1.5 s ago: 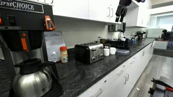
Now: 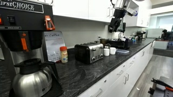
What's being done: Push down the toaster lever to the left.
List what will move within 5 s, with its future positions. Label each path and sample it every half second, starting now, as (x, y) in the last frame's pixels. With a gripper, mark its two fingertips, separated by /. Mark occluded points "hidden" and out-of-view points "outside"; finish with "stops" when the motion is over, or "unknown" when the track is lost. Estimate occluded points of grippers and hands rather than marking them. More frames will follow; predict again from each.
gripper: (114, 31)/(111, 32) (110, 40)/(106, 41) (104, 43)/(100, 45) (100, 45)/(96, 47) (98, 45)/(93, 47) (97, 45)/(92, 47) (98, 45)/(92, 48) (98, 47)/(93, 49) (98, 49)/(93, 52) (98, 50)/(92, 52) (97, 50)/(91, 52)

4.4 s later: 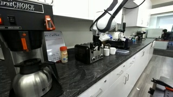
toaster lever: (94, 50) (94, 50) (94, 50) (94, 50) (94, 50) (94, 54) (94, 55) (94, 56) (94, 52) (94, 50) (94, 50)
gripper: (98, 50)/(92, 53) (97, 49)/(91, 52) (95, 51)/(92, 53) (95, 52)/(93, 53) (95, 52)/(93, 53) (95, 55)/(93, 56) (95, 57)/(93, 58) (95, 57)/(93, 58) (99, 60)/(96, 62) (103, 63)/(98, 67) (99, 55)/(95, 58)

